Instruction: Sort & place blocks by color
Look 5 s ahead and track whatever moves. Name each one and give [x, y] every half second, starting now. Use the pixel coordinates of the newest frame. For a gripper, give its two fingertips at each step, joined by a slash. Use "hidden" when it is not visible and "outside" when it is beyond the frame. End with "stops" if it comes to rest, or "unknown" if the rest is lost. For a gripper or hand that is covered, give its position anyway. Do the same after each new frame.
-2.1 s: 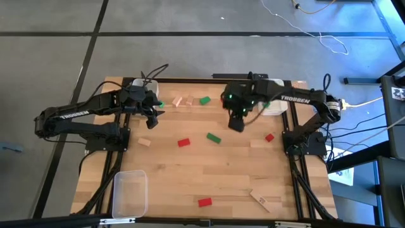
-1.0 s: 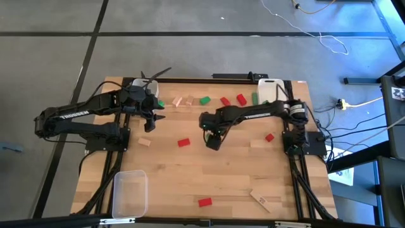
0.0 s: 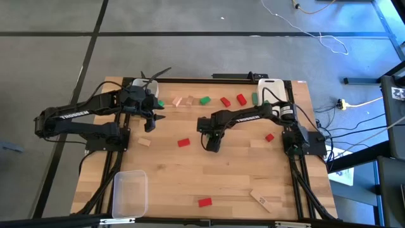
green block: hidden hidden hidden hidden hidden [263, 86] [268, 87] [270, 96] [269, 98] stops
robot's right gripper: [215, 142]/[216, 136] [215, 137]/[216, 134] [222, 127]/[224, 123] [236, 107]/[238, 104] [249, 94]/[252, 91] [262, 86]/[265, 85] [269, 83]/[273, 82] [269, 98]/[272, 97] [267, 100]/[274, 98] [264, 99]/[272, 95] [249, 87]/[256, 81]

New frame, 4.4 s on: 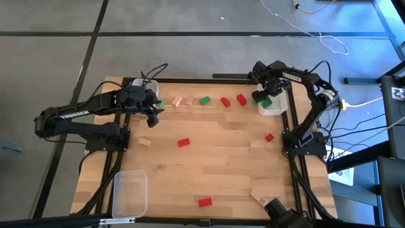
red block: [184, 142] [184, 142] [184, 142] [184, 142] [184, 142] hidden hidden hidden hidden [159, 163] [147, 175]
robot's left gripper: [162, 103]/[164, 110] [164, 110]/[165, 118] [171, 129]/[170, 136] [181, 136]/[181, 144] [185, 140]/[186, 148] [185, 139]/[186, 147] [185, 140]/[186, 147] [184, 143]/[184, 148] [177, 151]/[177, 156] [152, 167]/[152, 171] [136, 183]/[137, 188]
robot's right gripper: [266, 100]/[274, 97] [252, 87]/[260, 83] [238, 90]/[244, 83] [235, 103]/[238, 93] [231, 117]/[232, 106] [231, 117]/[231, 107] stops

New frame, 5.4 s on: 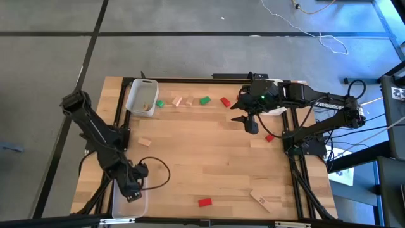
robot's left gripper: [136, 185]/[137, 190] [136, 185]/[138, 192] [142, 180]/[145, 187] [151, 161]/[153, 167] [154, 146]/[155, 152] [158, 127]/[160, 134] [159, 126]/[161, 133] [159, 127]/[161, 134] [159, 126]/[161, 133] [159, 124]/[162, 130] [158, 113]/[163, 117]
robot's right gripper: [231, 120]/[230, 109] [230, 120]/[230, 109] [231, 120]/[231, 110] [230, 110]/[235, 102] [237, 97]/[245, 93] [239, 97]/[246, 93] [239, 102]/[246, 98] [241, 105]/[246, 102] [241, 105]/[243, 102] [229, 98]/[231, 93] [205, 95]/[207, 89]

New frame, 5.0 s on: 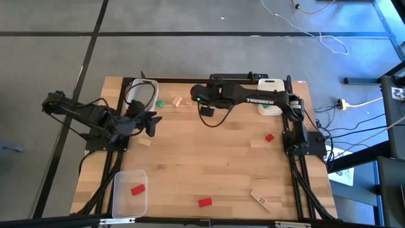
red block: hidden hidden hidden [181, 113] [180, 115] [179, 115] [177, 116] [163, 135] [146, 159] [132, 178] hidden
robot's left gripper: [158, 113]/[163, 117] [169, 110]/[171, 119] [175, 109]/[176, 118] [179, 108]/[180, 118] [184, 109]/[184, 119] [184, 112]/[184, 118] [181, 114]/[182, 120] [160, 133]/[160, 138] [132, 161]/[132, 165] [130, 182]/[130, 187] [132, 186]/[132, 192]
robot's right gripper: [205, 95]/[207, 89] [194, 105]/[195, 99] [187, 112]/[188, 106] [186, 116]/[186, 110] [185, 118]/[185, 111] [185, 121]/[185, 114] [188, 124]/[188, 113] [202, 122]/[202, 110] [211, 136]/[209, 125] stops

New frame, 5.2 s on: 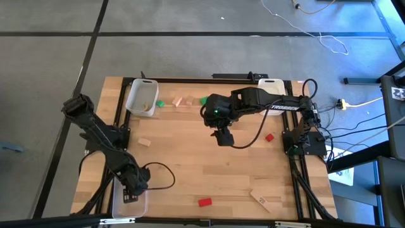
robot's left gripper: [132, 185]/[132, 193] [134, 173]/[136, 180] [144, 139]/[147, 145] [137, 131]/[139, 138] [143, 132]/[143, 141] [143, 138]/[146, 145] [139, 137]/[146, 141] [142, 140]/[146, 146] [144, 140]/[145, 147] [145, 140]/[144, 148] [147, 138]/[147, 146]
robot's right gripper: [211, 136]/[209, 125] [212, 134]/[210, 123] [202, 121]/[202, 110] [195, 116]/[197, 105] stops

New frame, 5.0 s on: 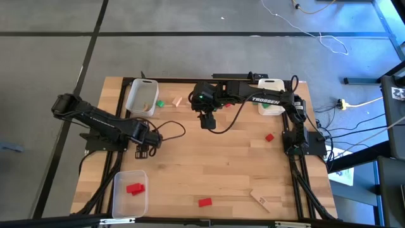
robot's left gripper: [147, 138]/[147, 146] [146, 139]/[145, 147] [146, 142]/[145, 148] [151, 145]/[151, 149] [155, 136]/[156, 141] [156, 108]/[158, 112] [145, 96]/[148, 99] [142, 103]/[146, 105] [143, 101]/[149, 104] stops
robot's right gripper: [198, 117]/[198, 107] [198, 117]/[198, 107] [198, 117]/[197, 107] [199, 117]/[198, 107] [202, 119]/[202, 108] [202, 118]/[202, 108] [202, 118]/[202, 108] [202, 118]/[202, 108] [202, 118]/[202, 108] [192, 115]/[192, 105] [183, 111]/[186, 103]

